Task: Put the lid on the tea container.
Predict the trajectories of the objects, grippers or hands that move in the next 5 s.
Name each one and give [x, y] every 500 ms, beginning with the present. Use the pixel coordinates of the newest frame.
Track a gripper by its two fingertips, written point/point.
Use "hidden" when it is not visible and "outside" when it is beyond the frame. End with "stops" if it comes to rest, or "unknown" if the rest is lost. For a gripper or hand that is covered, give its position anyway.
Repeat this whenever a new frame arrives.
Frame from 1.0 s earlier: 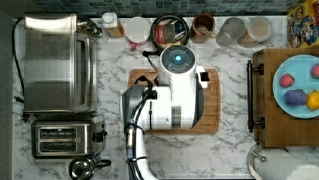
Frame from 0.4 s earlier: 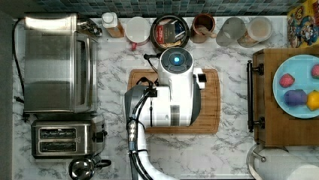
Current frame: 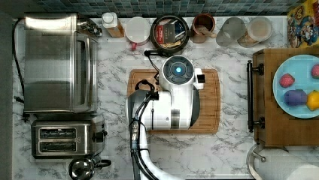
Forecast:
round wooden lid: hidden hidden hidden [174, 61] [170, 50] hidden hidden hidden hidden hidden [169, 32]
gripper: [177, 94]/[169, 87] [178, 94]/[169, 87] [178, 91]/[170, 84] [175, 73]/[166, 65] [178, 56]/[168, 48] [177, 36]/[166, 29] [177, 34]/[167, 28] [174, 35]/[164, 29] [175, 33]/[166, 27] [177, 35]/[163, 26] [177, 32]/[157, 20]

